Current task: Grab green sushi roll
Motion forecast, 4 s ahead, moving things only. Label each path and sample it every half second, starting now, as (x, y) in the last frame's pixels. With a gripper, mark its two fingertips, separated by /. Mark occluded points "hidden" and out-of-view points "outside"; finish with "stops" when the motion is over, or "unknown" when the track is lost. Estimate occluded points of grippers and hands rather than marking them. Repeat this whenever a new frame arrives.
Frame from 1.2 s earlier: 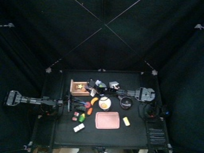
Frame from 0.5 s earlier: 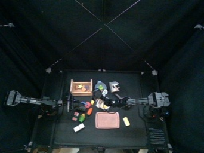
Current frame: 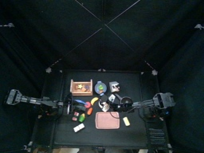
robot's right gripper: (99, 103)/(103, 97) (104, 106)/(108, 100) (107, 107)/(111, 102) (110, 108)/(114, 104) (111, 110)/(115, 105) stops

